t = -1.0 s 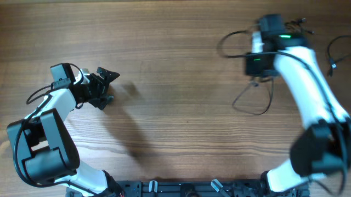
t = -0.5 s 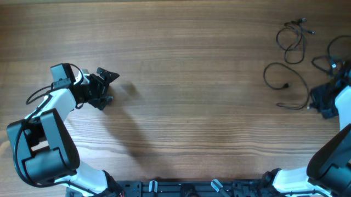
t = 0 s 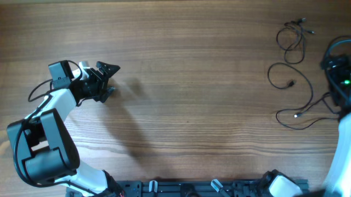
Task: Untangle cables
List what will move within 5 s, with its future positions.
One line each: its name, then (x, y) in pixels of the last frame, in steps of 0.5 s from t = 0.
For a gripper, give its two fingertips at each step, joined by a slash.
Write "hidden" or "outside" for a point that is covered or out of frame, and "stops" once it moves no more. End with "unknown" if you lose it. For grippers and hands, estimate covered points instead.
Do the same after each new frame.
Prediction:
long black cable: (302, 98) (302, 98) (303, 101) (307, 108) stops
robot's left gripper: (114, 88)/(120, 69) (115, 89)/(120, 70) (115, 89)/(120, 70) (116, 85)/(121, 67) (103, 86)/(133, 84) (83, 130)/(116, 128) stops
robot's right gripper: (326, 58)/(335, 84) (290, 67)/(290, 67) (285, 96)/(285, 96) (318, 91)/(318, 92) (319, 119)/(350, 140) (310, 120)/(341, 138) (289, 103)/(317, 115) (269, 95)/(294, 96) (256, 100)/(283, 100) (251, 102)/(281, 99) (251, 102)/(282, 99)

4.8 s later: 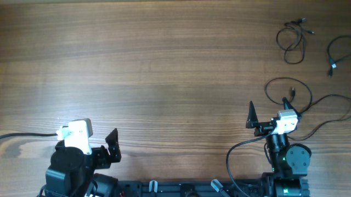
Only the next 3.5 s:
robot's left gripper: (83, 132)/(116, 129) (67, 139)/(100, 130) (94, 110)/(122, 107) (101, 104)/(127, 104) (107, 103)/(135, 108) stops

